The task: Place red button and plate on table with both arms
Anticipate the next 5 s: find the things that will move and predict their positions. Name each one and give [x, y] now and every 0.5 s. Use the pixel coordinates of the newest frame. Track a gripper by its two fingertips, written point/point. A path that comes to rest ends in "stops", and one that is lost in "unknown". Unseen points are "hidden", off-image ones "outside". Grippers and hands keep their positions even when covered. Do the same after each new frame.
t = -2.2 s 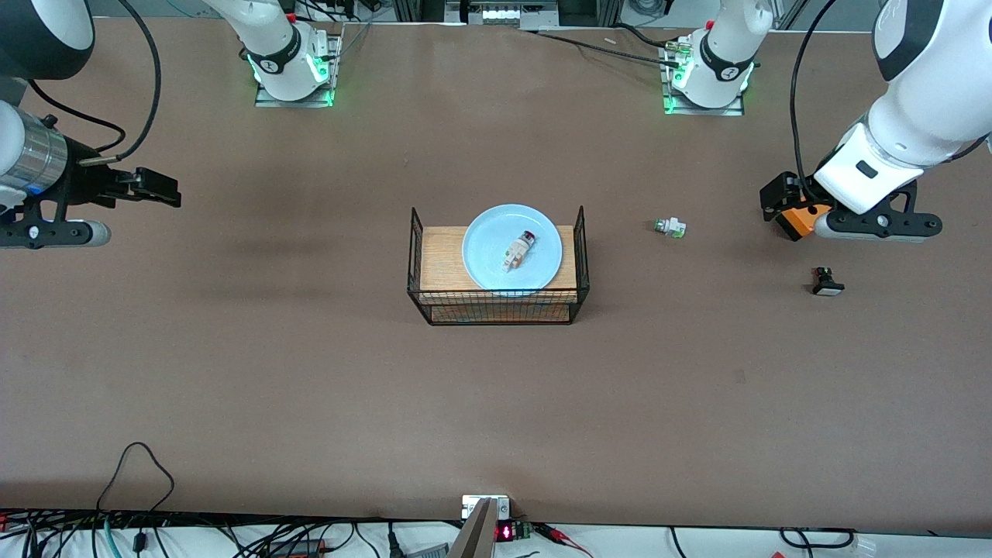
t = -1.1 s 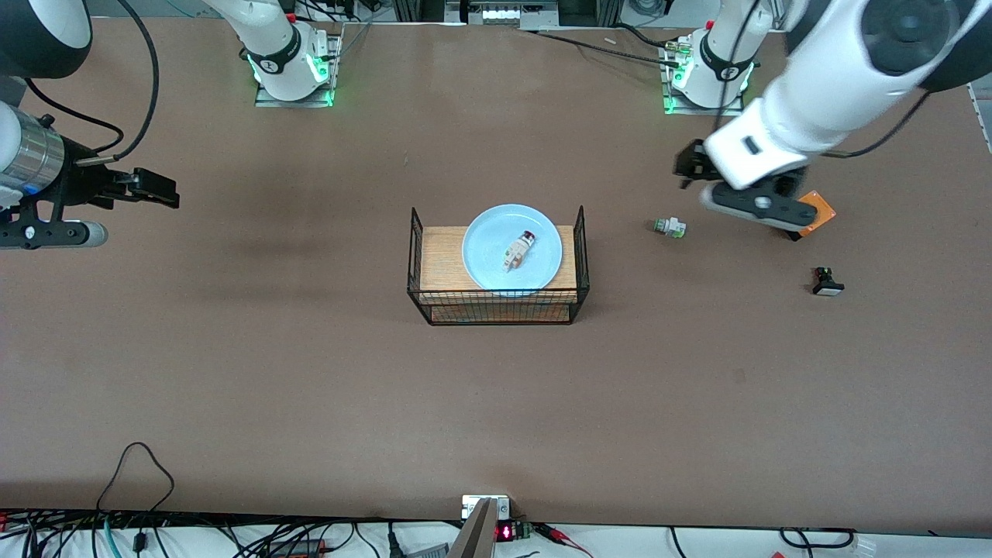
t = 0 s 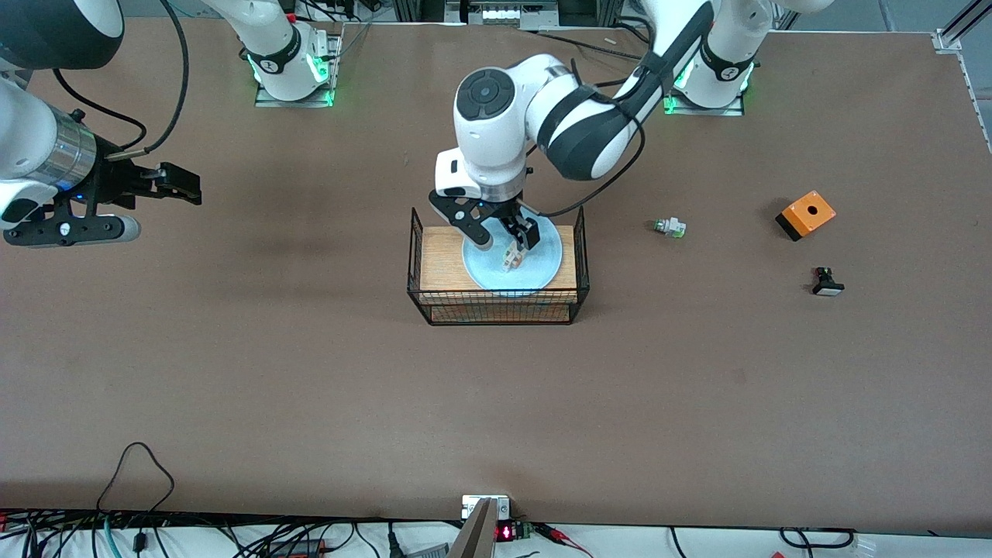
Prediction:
red push button with white body: [519, 250] [511, 246] [523, 224] [535, 209] hidden [755, 290] [753, 298] stops
robot's left gripper: [486, 217]/[520, 246] [498, 234]/[521, 256] [501, 231]/[513, 241] [596, 221]/[614, 227] [712, 265]/[731, 267] [743, 294]/[759, 297] [742, 303]/[757, 306] [746, 292]/[789, 303] [780, 266]/[834, 282] [802, 255]/[864, 263] [791, 221]/[852, 227]
robot's right gripper: [136, 203]/[196, 199] [128, 203]/[189, 200] [127, 203]/[188, 200] [155, 190]/[211, 207] [250, 177]/[298, 205] [331, 183]/[371, 217] [395, 206]/[432, 240] [430, 218]/[461, 253] [452, 220]/[486, 250] [457, 221]/[487, 248] [465, 226]/[486, 243]

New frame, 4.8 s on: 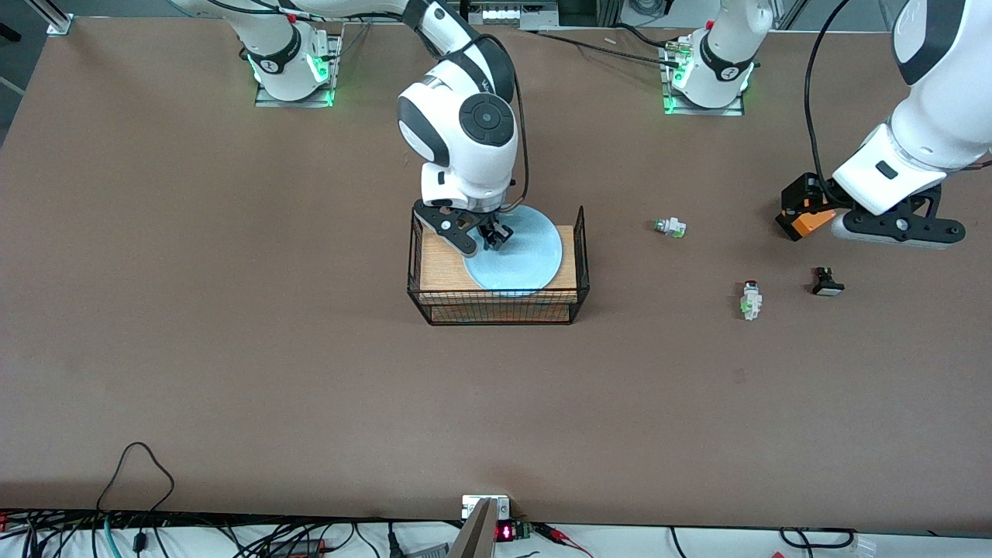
light blue plate: [513, 250] [518, 253] [521, 251] [507, 221] [475, 183] [401, 138] [310, 168] [261, 213] [275, 252] [279, 272] [268, 279]
robot's right gripper: [462, 224]/[488, 245] [475, 226]/[485, 236] [486, 222]/[488, 224] [479, 191]/[480, 192] [441, 141]/[442, 142] [354, 106]/[356, 107] [237, 153]/[239, 153] [198, 213]/[200, 213] [225, 258]/[227, 258] [246, 273]/[248, 273] [223, 285]/[224, 285]

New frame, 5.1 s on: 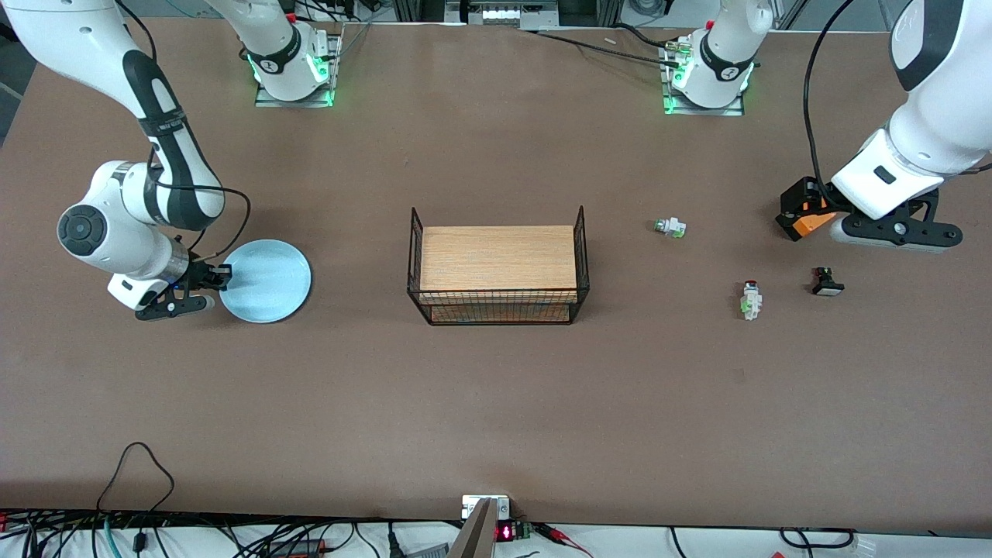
robot's right gripper: [221, 287]/[222, 287] [224, 292]/[227, 292] [216, 300]/[241, 294] [215, 310]/[256, 298] [198, 304]/[240, 292] [141, 284]/[190, 269] [90, 246]/[148, 238] [51, 199]/[117, 191] [64, 164]/[129, 154] [86, 148]/[149, 137] [77, 140]/[140, 131]

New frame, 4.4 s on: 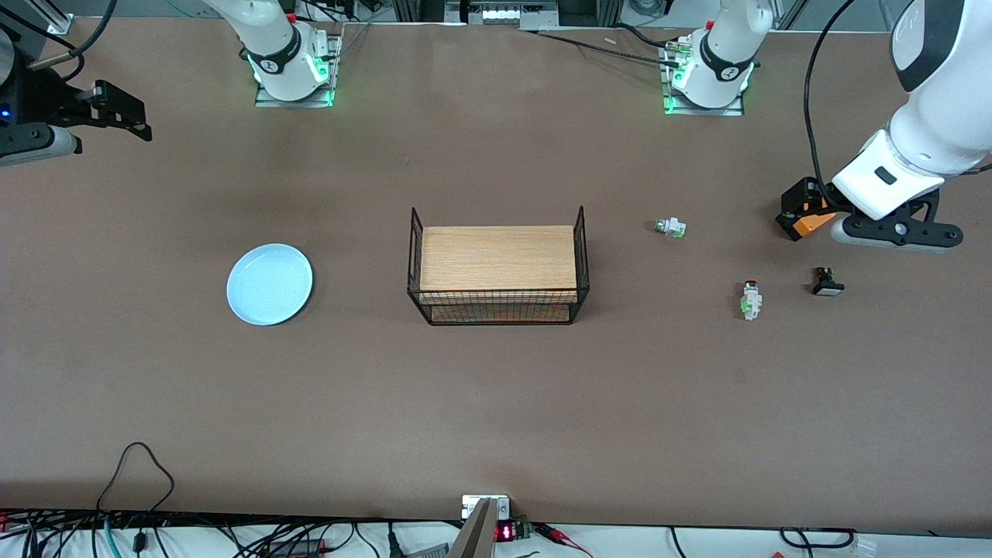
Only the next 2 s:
robot's right gripper: [84, 148]/[147, 136] [81, 148]/[144, 138] [70, 144]/[135, 137] [79, 167]/[144, 168] [86, 167]/[151, 167]

